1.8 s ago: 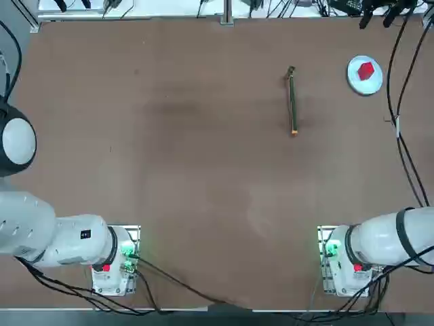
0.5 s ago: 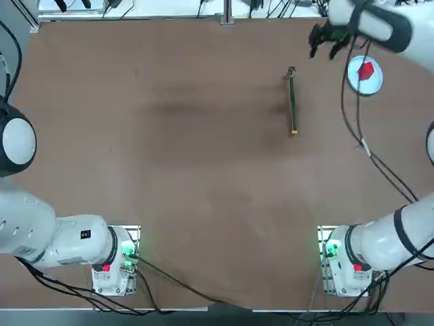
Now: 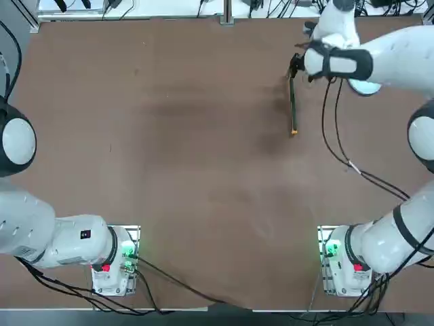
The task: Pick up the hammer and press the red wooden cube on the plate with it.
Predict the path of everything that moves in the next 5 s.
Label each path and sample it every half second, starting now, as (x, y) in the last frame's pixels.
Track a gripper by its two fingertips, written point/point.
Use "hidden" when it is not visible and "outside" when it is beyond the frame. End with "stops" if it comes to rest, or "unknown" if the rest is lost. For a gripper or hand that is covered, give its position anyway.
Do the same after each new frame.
small hammer with dark green handle and orange tip: (292, 101) (292, 101) (292, 101) (292, 101) (304, 94) (328, 82) (352, 70) (373, 62) (372, 70) stops
right gripper: (291, 77)/(309, 81) (288, 81)/(304, 84) (285, 85)/(298, 88) (287, 87)/(296, 89) (299, 81)/(306, 82) (323, 67)/(329, 68) (347, 53)/(353, 54) (366, 49)/(373, 50) (365, 59)/(372, 60) (366, 62)/(373, 62) (368, 61)/(376, 61)

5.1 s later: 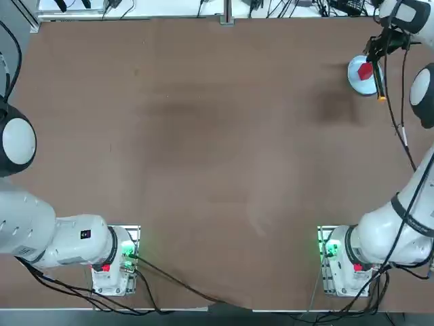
small hammer with dark green handle and orange tip: (376, 71) (380, 74) (380, 79) (379, 83) (378, 85) (377, 87) (380, 83) (381, 81) (374, 82) (359, 71) (333, 82)
right gripper: (369, 61)/(376, 61) (372, 64)/(379, 64) (373, 69)/(379, 69) (371, 73)/(378, 73) (371, 74)/(378, 74) (371, 75)/(378, 75) (373, 70)/(380, 71) (374, 68)/(382, 69) (367, 69)/(374, 69) (350, 57)/(357, 57) (326, 70)/(333, 70)

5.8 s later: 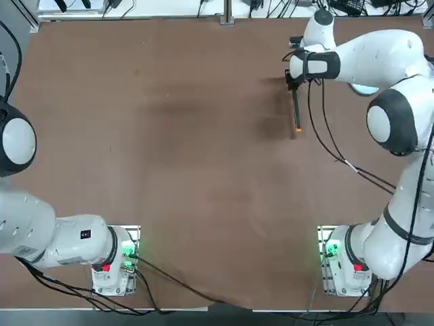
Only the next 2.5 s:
right gripper: (290, 89)/(296, 89) (295, 75)/(306, 74) (300, 61)/(315, 60) (311, 44)/(330, 42) (334, 27)/(356, 25) (354, 25)/(378, 23)

